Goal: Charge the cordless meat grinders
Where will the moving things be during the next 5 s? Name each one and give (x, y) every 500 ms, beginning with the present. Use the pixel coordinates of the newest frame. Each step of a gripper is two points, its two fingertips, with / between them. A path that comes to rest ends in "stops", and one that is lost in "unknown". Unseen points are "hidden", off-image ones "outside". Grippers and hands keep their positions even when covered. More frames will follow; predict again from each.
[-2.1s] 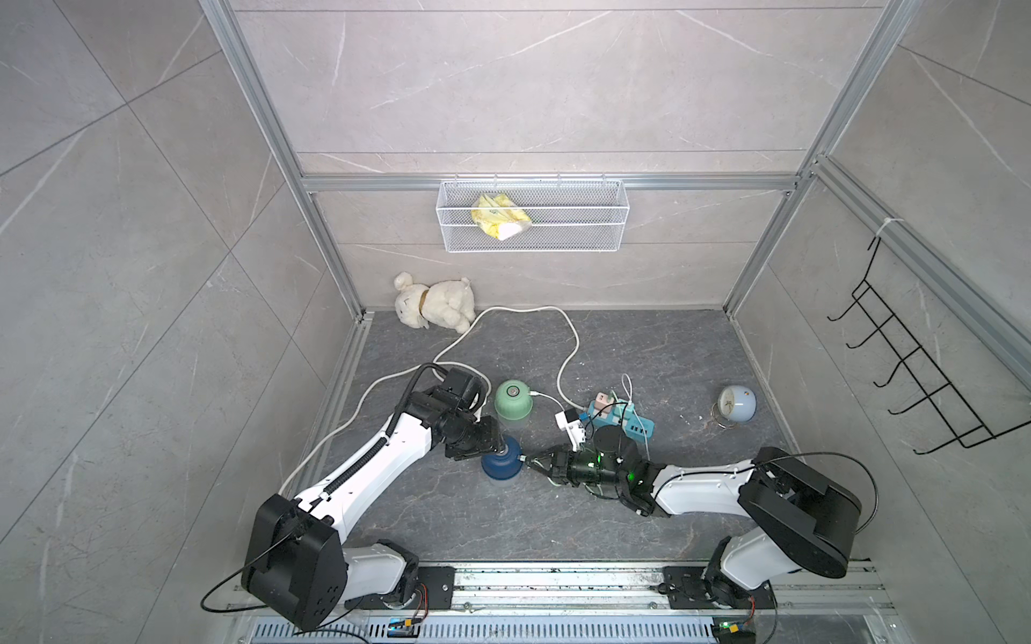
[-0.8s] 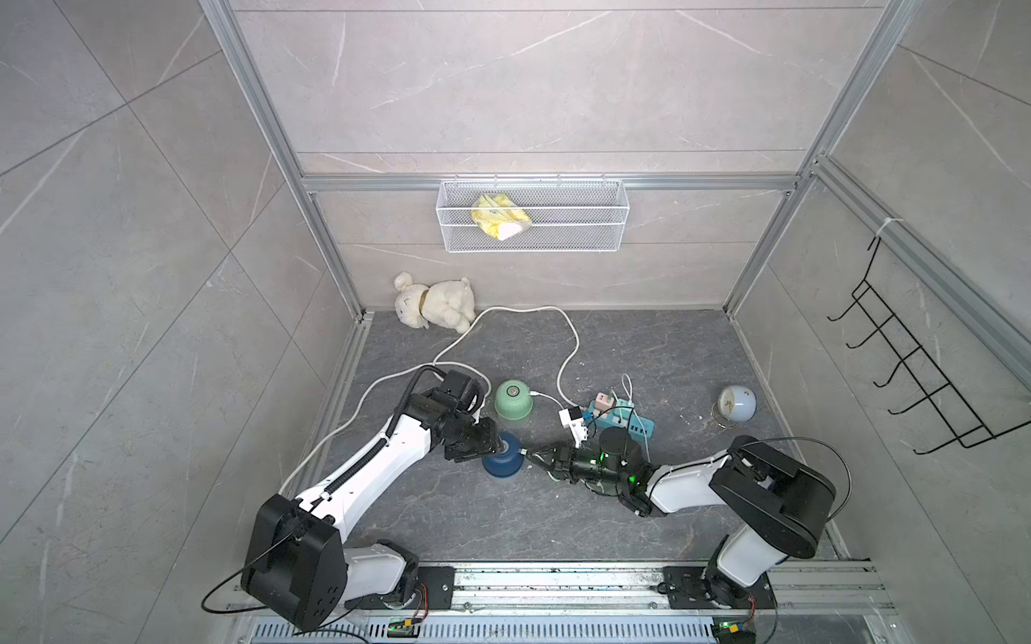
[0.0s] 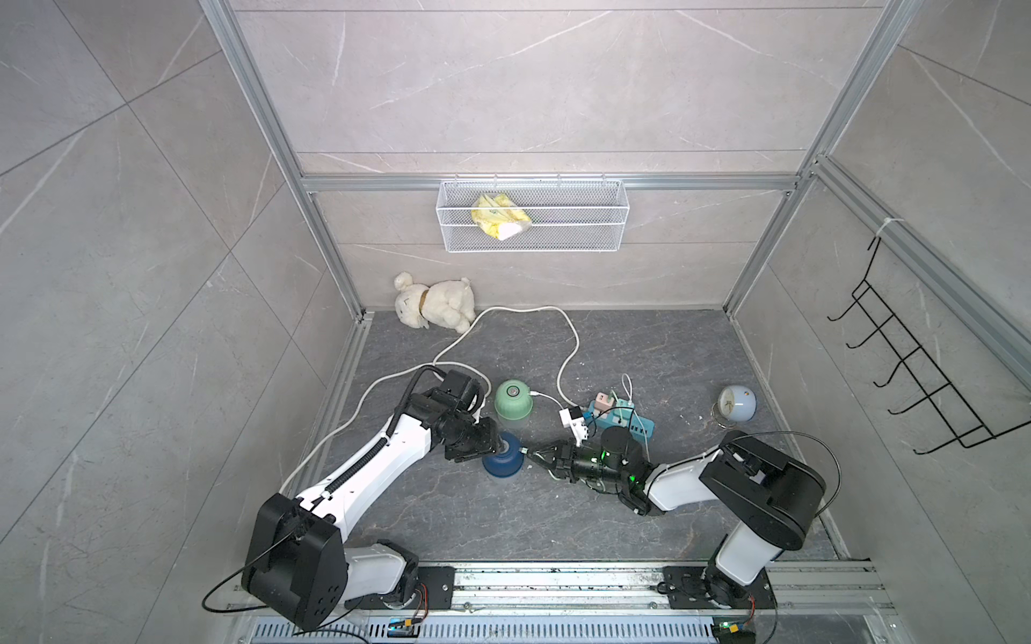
robot's left gripper: (484, 454)/(504, 450) (485, 455)/(505, 450) (485, 455)/(505, 450) (485, 455)/(505, 450) (485, 455)/(503, 451) (483, 453)/(502, 451) (485, 454)/(504, 451) (486, 449)/(507, 448) (491, 452)/(518, 450) (478, 453)/(506, 451) (409, 422)/(450, 409)
robot's right gripper: (528, 454)/(528, 454) (527, 454)/(528, 455) (527, 455)/(528, 455) (527, 456)/(527, 457) (525, 456)/(526, 457) (522, 455)/(522, 456) (521, 455)/(521, 455) (518, 454)/(522, 458) (534, 444)/(548, 446) (552, 440)/(568, 439) (629, 392)/(665, 392)

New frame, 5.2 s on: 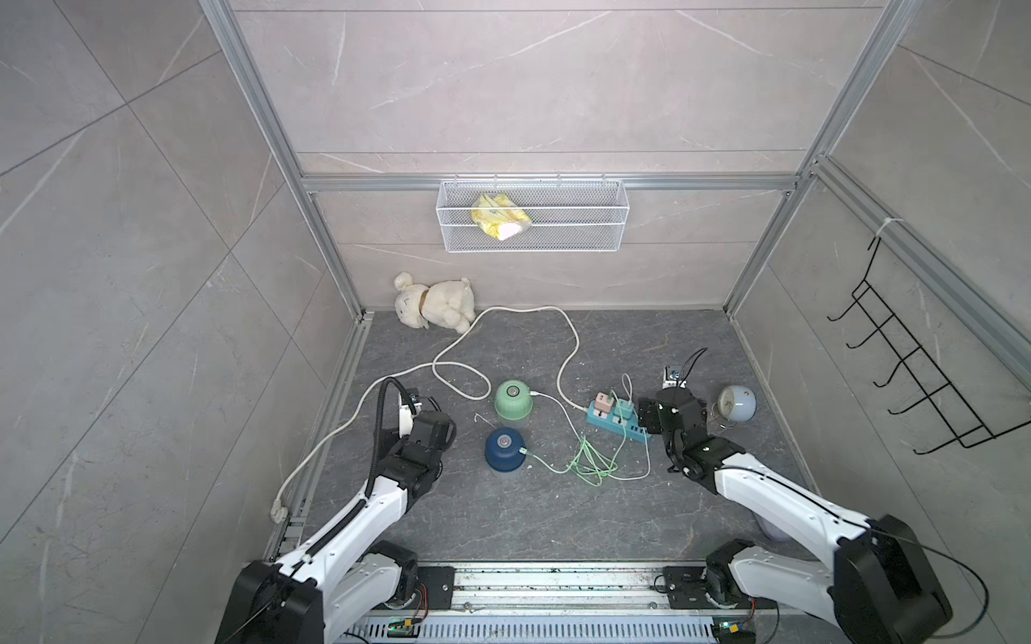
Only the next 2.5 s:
robot's left gripper: (381, 432)/(424, 423) (383, 423)/(424, 415) (385, 415)/(426, 408) stops

